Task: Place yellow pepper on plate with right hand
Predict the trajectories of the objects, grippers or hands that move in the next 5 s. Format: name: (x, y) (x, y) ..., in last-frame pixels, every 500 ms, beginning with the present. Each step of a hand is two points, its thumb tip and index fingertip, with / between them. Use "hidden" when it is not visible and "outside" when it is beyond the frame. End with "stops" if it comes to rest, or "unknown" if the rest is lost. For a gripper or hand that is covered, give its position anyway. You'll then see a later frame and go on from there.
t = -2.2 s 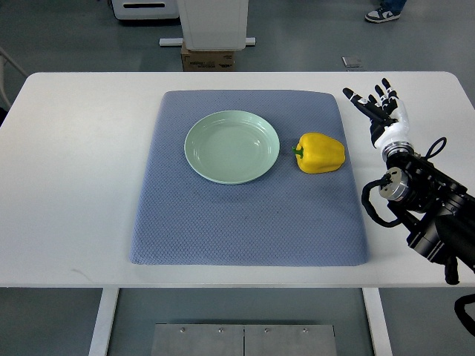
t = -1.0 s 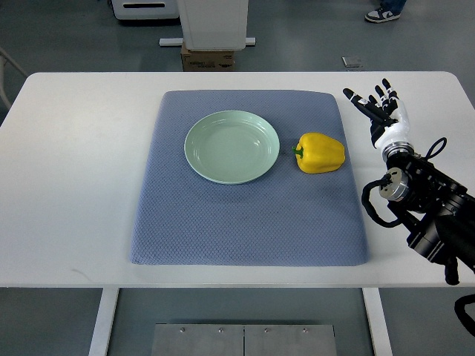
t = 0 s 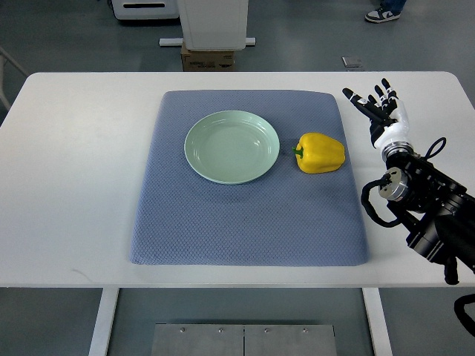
five-fingered robot hand: (344, 90)/(384, 79) (347, 90)/(387, 77) (353, 90)/(395, 73) (359, 90)/(403, 70) (348, 95)/(382, 55) (336, 100)/(361, 40) (326, 143)/(324, 76) (331, 168)/(312, 104) (320, 175)/(295, 115) (318, 173)/(290, 121) (322, 172)/(295, 127)

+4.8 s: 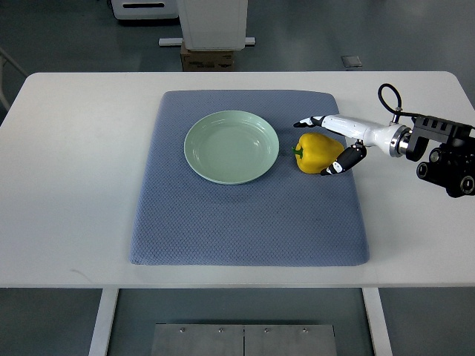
yellow bell pepper: (320, 153) (320, 152) (318, 151) (315, 149) (314, 143) (288, 134) (262, 135) (247, 137) (247, 140) (247, 144) (247, 146)
five-fingered robot hand: (321, 173)/(294, 125) (323, 170)/(298, 129) (322, 168)/(298, 131) (318, 165)/(296, 128) (316, 159)/(296, 122) (291, 151)/(269, 113) (265, 152)/(243, 113) (250, 154)/(227, 112) (251, 157)/(226, 109) (251, 160)/(225, 105) (250, 150)/(228, 88)

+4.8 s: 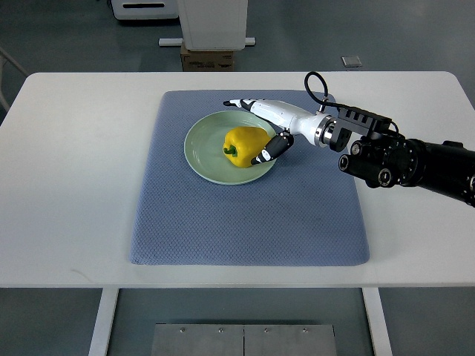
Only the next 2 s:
five-fingered robot hand: (252, 162)/(224, 103) (248, 135)/(232, 68) (267, 119)/(265, 59) (301, 110)/(317, 70) (334, 101)/(368, 80)

